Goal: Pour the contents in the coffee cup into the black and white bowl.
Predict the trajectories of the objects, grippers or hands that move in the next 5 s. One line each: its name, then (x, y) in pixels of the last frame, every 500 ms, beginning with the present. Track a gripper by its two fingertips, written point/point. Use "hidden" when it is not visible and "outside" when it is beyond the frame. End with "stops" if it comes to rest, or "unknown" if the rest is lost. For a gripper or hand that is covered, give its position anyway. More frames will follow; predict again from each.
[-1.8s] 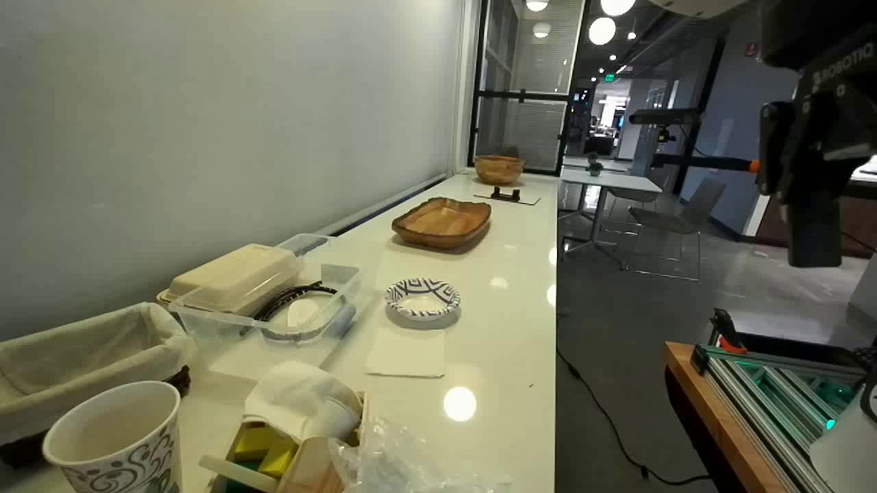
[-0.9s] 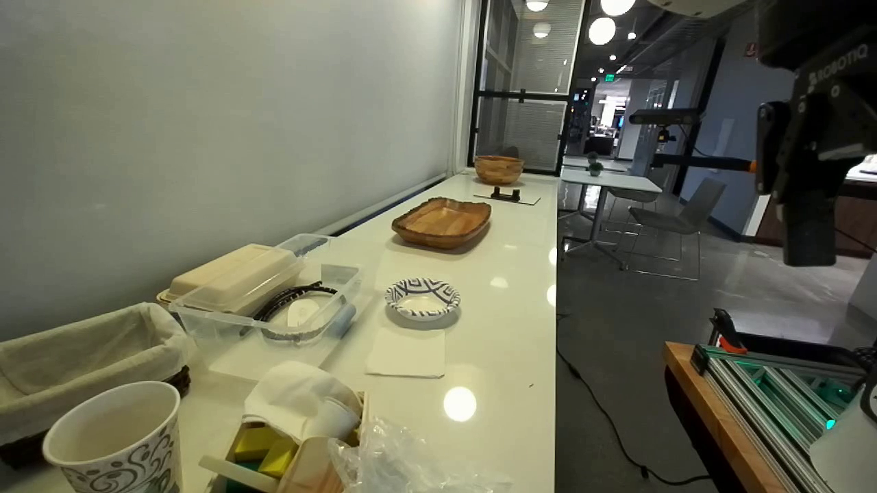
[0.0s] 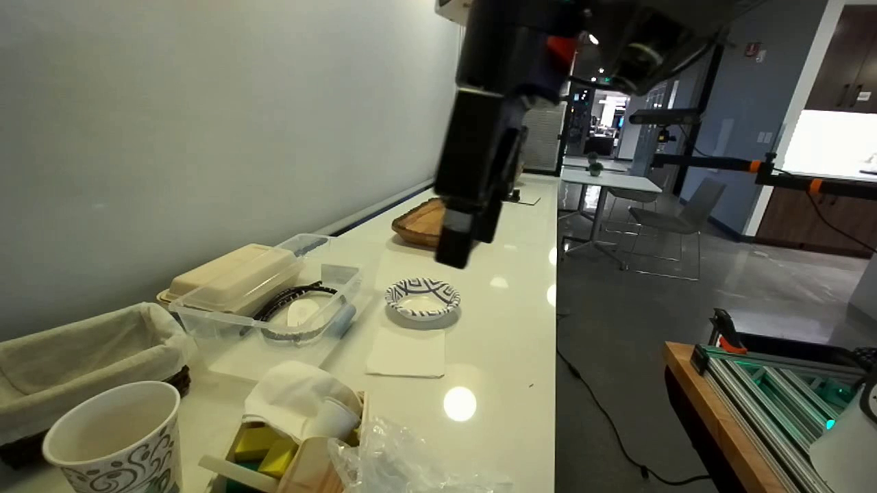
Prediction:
patterned paper coffee cup: (122, 452) (122, 452) (122, 452) (122, 452) (122, 452) (122, 452) (122, 452) (122, 452) (118, 419) (113, 377) (135, 323)
gripper: (483, 242)/(461, 267) (369, 252)/(292, 270) (301, 282)/(194, 306) (294, 278)/(190, 301) (242, 301)/(144, 332) (166, 361)/(40, 417) (122, 395)/outside (98, 431)/(17, 478) (67, 459)/(55, 466) (68, 393)/(62, 395) (70, 279)/(64, 280)

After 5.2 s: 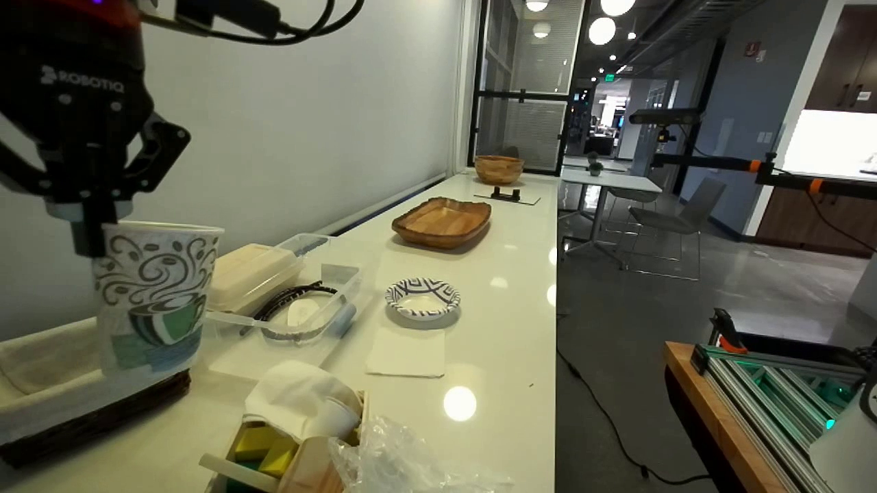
patterned paper coffee cup: (153, 297) (344, 275) (437, 273) (424, 273) (454, 255) (468, 241) (470, 235) (465, 233) (465, 215) (454, 210) (448, 206)
gripper: (110, 254)/(103, 255) (323, 243)/(320, 244) (426, 250)/(425, 250) (413, 249)/(412, 249) (451, 227)/(451, 226) (480, 203)/(480, 201) (477, 202)/(478, 200) (472, 203)/(472, 201) (472, 189)/(473, 187) (465, 187)/(465, 185) (456, 192)/(456, 190)

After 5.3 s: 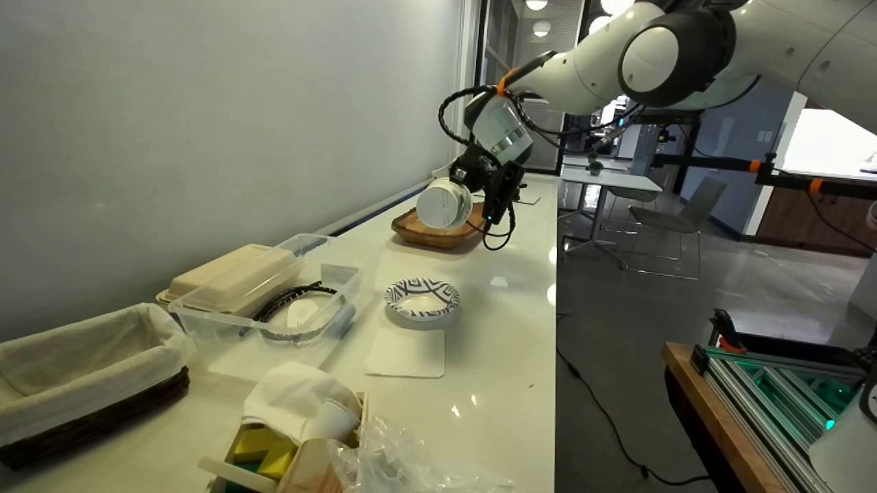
patterned paper coffee cup: (444, 204) (433, 208) (423, 213) (427, 212) (431, 211) (431, 211) (415, 209) (384, 204) (352, 199) (336, 211) (333, 222)
gripper: (455, 188)/(456, 186) (447, 190)/(448, 188) (432, 199)/(432, 197) (431, 198)/(432, 196) (441, 197)/(442, 195) (441, 197)/(442, 195) (433, 200)/(433, 198) (389, 179)/(389, 177) (354, 170)/(354, 168) (334, 179)/(333, 177) (323, 197)/(322, 196)

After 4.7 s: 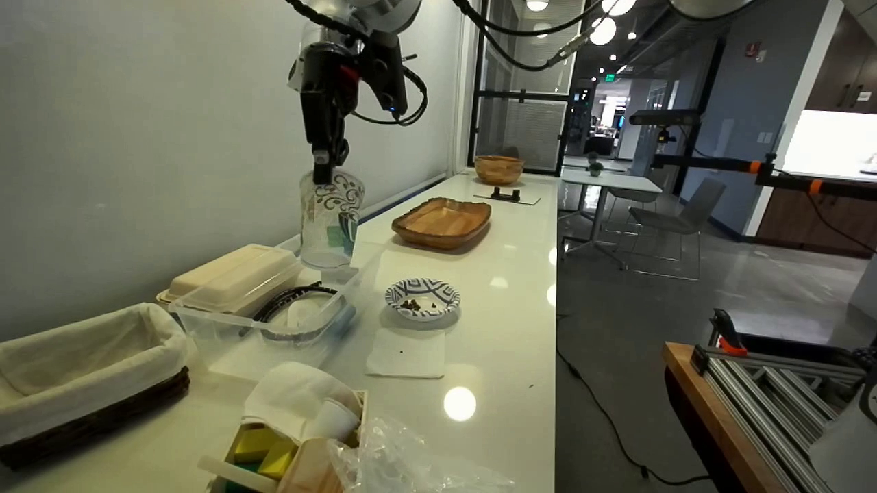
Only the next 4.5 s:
patterned paper coffee cup: (330, 219) (336, 225) (334, 232) (283, 250) (232, 262) (182, 270) (146, 297) (109, 342) (70, 397) (49, 438)
gripper: (326, 188)/(326, 187) (330, 197)/(330, 196) (328, 203)/(327, 202) (264, 229)/(263, 230) (218, 249)/(217, 250) (111, 259)/(108, 261) (94, 275)/(91, 276) (94, 311)/(91, 313) (51, 381)/(48, 384) (16, 432)/(4, 447)

